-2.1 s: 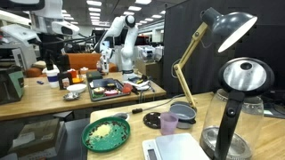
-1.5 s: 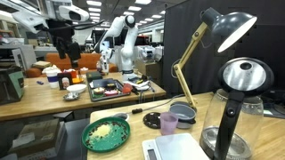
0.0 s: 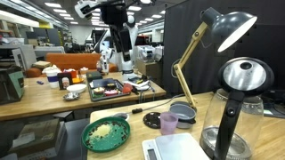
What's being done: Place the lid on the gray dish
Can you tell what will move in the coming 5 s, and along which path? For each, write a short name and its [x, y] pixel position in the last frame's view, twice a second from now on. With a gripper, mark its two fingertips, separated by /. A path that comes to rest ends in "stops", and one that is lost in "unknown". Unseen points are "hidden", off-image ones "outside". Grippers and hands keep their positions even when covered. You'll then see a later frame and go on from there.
gripper: [128, 60]/[120, 52] [131, 61]/[124, 53] [145, 64]/[138, 58] [151, 78]/[144, 73] [151, 78]/[145, 74] [151, 79]/[143, 74] [160, 84]/[151, 78] [163, 92]/[153, 85] [164, 98]/[154, 90] [163, 98]/[153, 91] [158, 115]/[148, 107]

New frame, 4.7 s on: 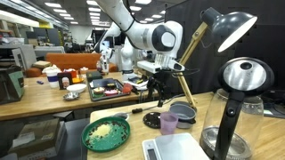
dark round lid: [154, 120] [154, 120] [154, 120] [154, 120] [152, 119] [150, 117] [149, 111] [154, 103] [162, 98] [170, 93] [175, 90]
gripper: [160, 106]/[150, 98] [159, 116]/[149, 108] [160, 117]/[150, 109] [159, 116]/[151, 110] [156, 115]/[152, 112] [154, 115]/[151, 112] [151, 108]/[147, 106] [156, 96]/[152, 94] [166, 91]/[163, 89] [175, 87]/[171, 84] [179, 87]/[176, 84]

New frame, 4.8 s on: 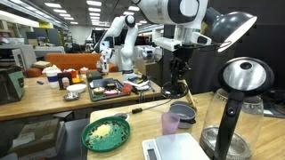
dark round lid: [175, 90] [176, 90] [178, 90] [180, 91] [184, 95] [189, 99] [190, 103] [186, 108] [184, 111] stops
black and silver kettle lid: [246, 76] [246, 76] [246, 76] [246, 76] [245, 77] [245, 78] [245, 80] [244, 83] [244, 85] [245, 81] [246, 75]
gripper: [177, 86]/[173, 83] [182, 87]/[178, 83] [183, 86]/[179, 83] [183, 88]/[179, 85] [190, 87]/[186, 84] [195, 98]/[191, 95] [194, 100]/[190, 97] [190, 109]/[186, 105] [186, 110]/[180, 105] [186, 104]/[175, 95] [178, 98]/[170, 91]

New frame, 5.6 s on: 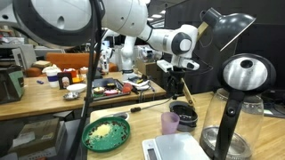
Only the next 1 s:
gripper: [175, 99]/[169, 92] [170, 102]/[165, 93] [153, 108]/[148, 99]

